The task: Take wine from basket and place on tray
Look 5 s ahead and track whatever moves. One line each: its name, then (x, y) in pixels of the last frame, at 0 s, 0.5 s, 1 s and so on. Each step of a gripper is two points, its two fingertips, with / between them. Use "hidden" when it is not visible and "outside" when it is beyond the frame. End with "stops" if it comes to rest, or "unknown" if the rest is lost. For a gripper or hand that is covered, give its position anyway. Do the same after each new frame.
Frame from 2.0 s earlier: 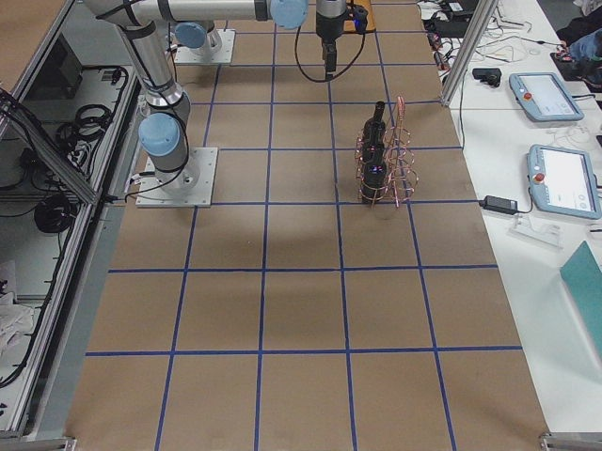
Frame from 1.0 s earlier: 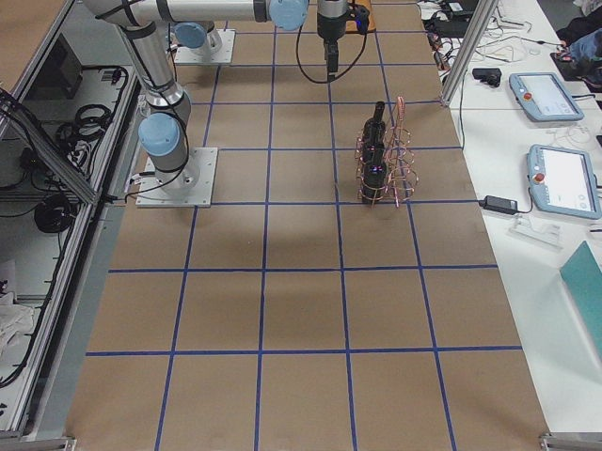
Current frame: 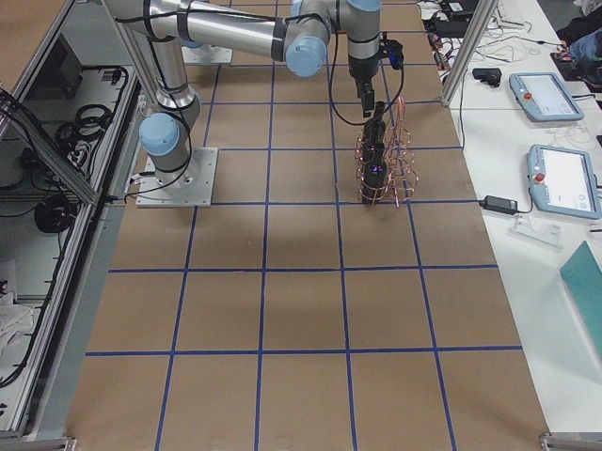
dark wine bottle: (373, 157) (373, 157) (373, 157) (373, 157) (373, 157) (373, 157) (373, 157) (373, 155) (372, 150) (371, 144) (367, 135)
robot's right gripper: (361, 96)/(367, 116) (370, 117)/(375, 135) (369, 124)/(374, 142) (369, 128)/(373, 143) (371, 129)/(374, 142) (373, 130)/(376, 140) (376, 130)/(379, 141) (377, 131)/(379, 138) (377, 130)/(380, 137) (375, 124)/(378, 131) (364, 105)/(366, 112)

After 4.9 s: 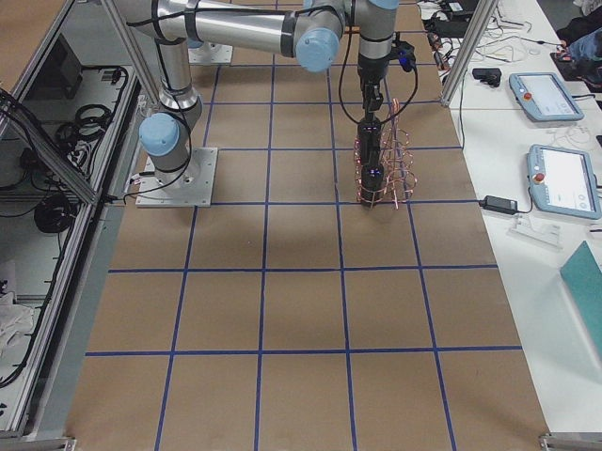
dark wine bottle: (370, 139) (355, 118) (342, 99) (335, 85) (328, 71) (324, 70) (321, 73) stops
robot's right gripper: (367, 109)/(370, 116) (346, 84)/(348, 91) (340, 65)/(341, 72) (336, 46)/(335, 52) (324, 41)/(323, 47) (315, 44)/(313, 50) (312, 47)/(310, 52) (313, 48)/(310, 54) (320, 31)/(314, 46) (330, 23)/(327, 40) (343, 37)/(346, 55)

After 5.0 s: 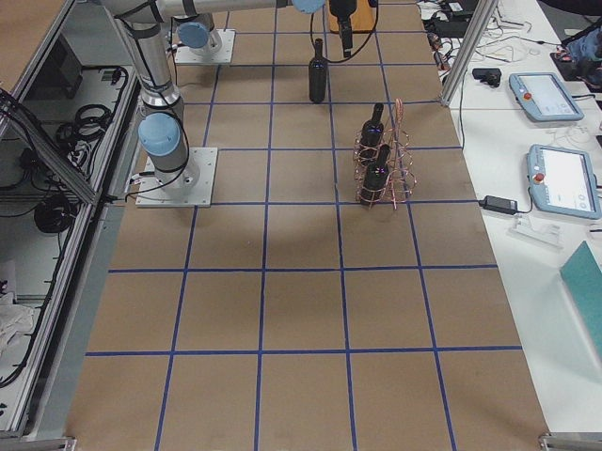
dark wine bottle: (318, 75) (318, 75) (318, 75) (318, 75) (318, 75) (318, 75) (318, 75) (318, 76) (320, 53) (323, 30) (325, 11)
robot's left gripper: outside outside (316, 6)/(323, 17) (324, 28)/(331, 40) (319, 39)/(324, 52) (315, 44)/(320, 57) (318, 48)/(321, 56) (321, 50)/(322, 54) (323, 38)/(325, 42) (327, 2)/(329, 7) outside
robot's right gripper: (344, 39)/(347, 57) (343, 49)/(349, 66) (337, 53)/(343, 71) (336, 53)/(343, 71) (336, 53)/(342, 70) (333, 53)/(340, 70) stops

